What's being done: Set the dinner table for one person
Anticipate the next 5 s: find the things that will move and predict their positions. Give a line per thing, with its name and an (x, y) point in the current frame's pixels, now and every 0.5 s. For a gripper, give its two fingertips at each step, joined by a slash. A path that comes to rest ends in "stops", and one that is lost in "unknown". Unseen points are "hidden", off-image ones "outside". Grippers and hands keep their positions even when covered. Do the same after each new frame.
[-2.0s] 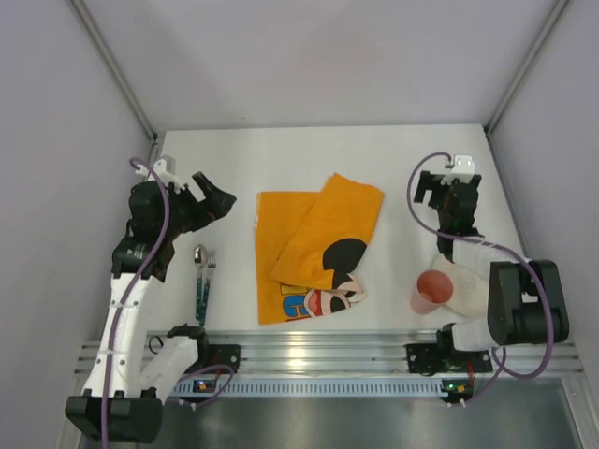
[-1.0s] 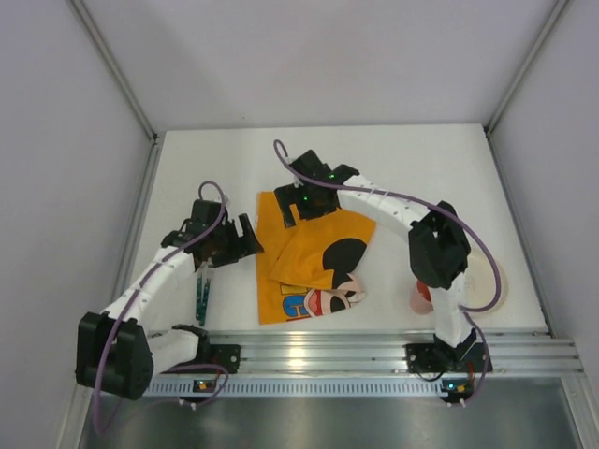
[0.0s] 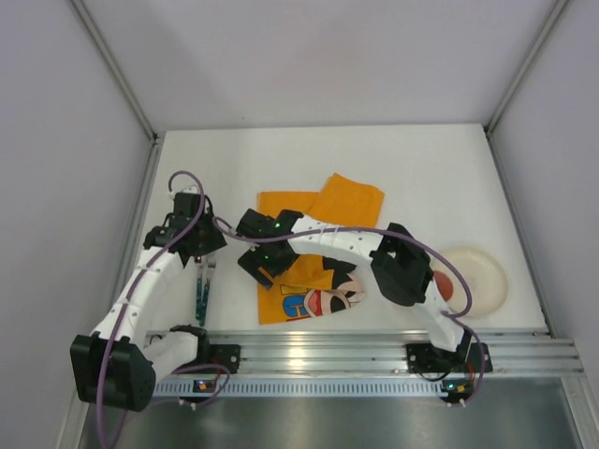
orange Mickey Mouse placemat: (314, 248) (314, 248) (314, 248) (320, 250) (329, 241) (325, 217) (327, 217) stops
robot's left gripper: (213, 246)/(224, 242) (212, 248)/(221, 244) (233, 251)/(245, 246) (251, 239)/(271, 233) (273, 221)/(273, 221) (238, 201)/(238, 201) (238, 195)/(246, 192) (218, 193)/(238, 184) (188, 246)/(205, 236) (191, 246)/(205, 238) (195, 246)/(206, 240)
robot's right gripper: (267, 287)/(285, 268) (282, 275)/(287, 269) (306, 243)/(306, 242) (379, 224)/(379, 224) (417, 229)/(417, 229) (425, 208)/(426, 208) (419, 233)/(420, 233) (403, 227)/(437, 230) (372, 224)/(405, 223) (371, 228)/(404, 227) (371, 229)/(403, 228)

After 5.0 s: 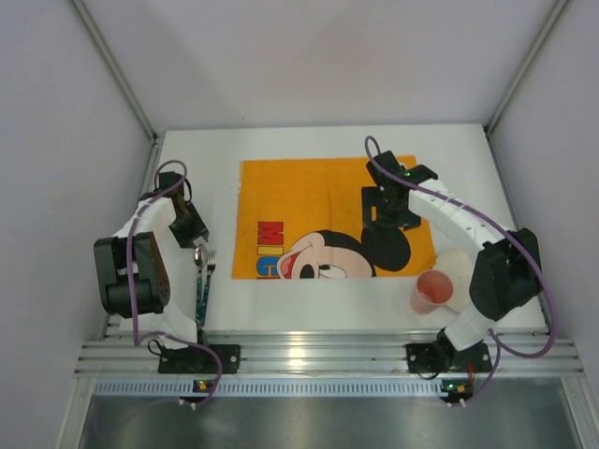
green-handled spoon: (199, 283) (199, 283) (194, 278) (208, 267) (233, 238) (271, 218) (290, 206) (296, 200) (310, 198) (376, 196) (394, 214)
green-handled fork: (207, 287) (207, 287) (207, 287) (213, 286) (231, 282) stops
robot's left gripper: (195, 246)/(206, 240) (197, 250)/(206, 245) (202, 250)/(202, 250) (207, 235)/(207, 235) (222, 205)/(222, 205) (262, 183)/(262, 183) (278, 168)/(278, 168) (284, 163)/(284, 163) (281, 171)/(290, 154) (260, 186)/(277, 168) (225, 242)/(251, 228)
robot's right gripper: (371, 229)/(403, 228) (371, 229)/(403, 228) (371, 230)/(402, 229) (347, 228)/(376, 226) (305, 222)/(330, 218) (286, 225)/(307, 221) (290, 228)/(307, 225) (294, 224)/(296, 223) (308, 223)/(310, 223) (377, 216)/(380, 216) (400, 231)/(404, 231)

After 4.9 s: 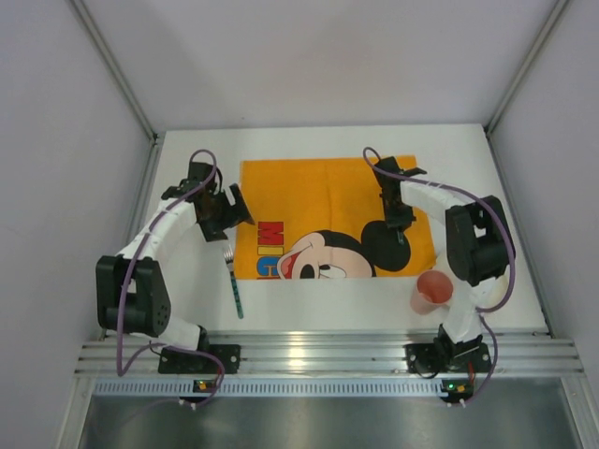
green-handled fork: (233, 282) (233, 282) (233, 282) (233, 281) (232, 277) (239, 228) (253, 217) stops
pink cup: (431, 292) (431, 292) (431, 292) (431, 292) (431, 292) (431, 292) (431, 292) (431, 292) (431, 292) (431, 292) (431, 245)
robot's left gripper: (228, 237)/(253, 223) (217, 257)/(238, 248) (225, 287)/(244, 280) (232, 294)/(241, 291) (233, 289)/(236, 288) (239, 233)/(242, 232) (253, 222)/(255, 222) (253, 224)/(258, 224) (241, 220)/(270, 220) stops
robot's right gripper: (399, 229)/(402, 229) (392, 229)/(420, 226) (391, 210)/(424, 210) (393, 215)/(425, 215) (398, 212)/(431, 213) (394, 212)/(426, 213) (393, 212)/(425, 214) (401, 213)/(436, 217) (426, 244)/(465, 255) (432, 284)/(461, 295) (448, 280)/(449, 280)

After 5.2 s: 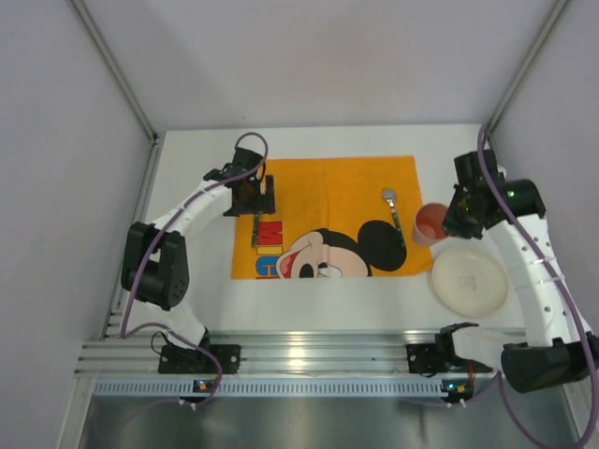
pink cup: (431, 224) (403, 153) (387, 160) stops
cream plate: (470, 281) (470, 281) (470, 281) (470, 281) (470, 281) (470, 281) (470, 281) (472, 283) (477, 286) (478, 283) (476, 261)
robot's left gripper: (239, 214)/(269, 212) (235, 218)/(266, 215) (235, 221)/(266, 217) (234, 223)/(265, 219) (235, 224)/(266, 221) (236, 225)/(266, 221) (239, 231)/(269, 228) (238, 232)/(268, 230) (240, 233)/(269, 230) (242, 235)/(272, 232) (251, 225)/(280, 223)
robot's right gripper: (451, 233)/(451, 233) (414, 150)/(415, 150) (401, 158)/(402, 158) (398, 167)/(398, 167) (387, 153)/(410, 162) (464, 150)/(493, 170) (483, 262)/(501, 292) (477, 280)/(494, 310) (465, 290)/(481, 318) (460, 286)/(475, 314) (460, 251)/(475, 277)

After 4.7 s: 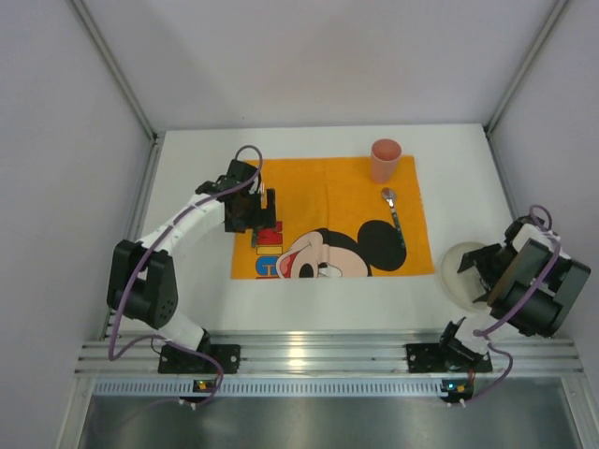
cream plate: (477, 277) (475, 248) (474, 236) (474, 236) (477, 216) (470, 150) (354, 171) (326, 198) (327, 207) stops
robot's left gripper: (246, 231)/(275, 228) (252, 225)/(281, 223) (254, 226)/(283, 224) (255, 226)/(284, 225) (253, 228)/(283, 227) (252, 223)/(282, 221) (233, 219)/(265, 215) (221, 229)/(254, 223) (220, 230)/(253, 224) (221, 224)/(254, 219) (203, 234)/(234, 232)
robot's right gripper: (461, 274)/(475, 301) (464, 225)/(479, 250) (497, 235)/(514, 264) (494, 251)/(507, 275) (494, 256)/(495, 256) (498, 154)/(498, 155) (366, 160)/(366, 161) (355, 217)/(356, 217) (341, 211)/(365, 224) (375, 185)/(407, 190) (416, 210)/(451, 222)

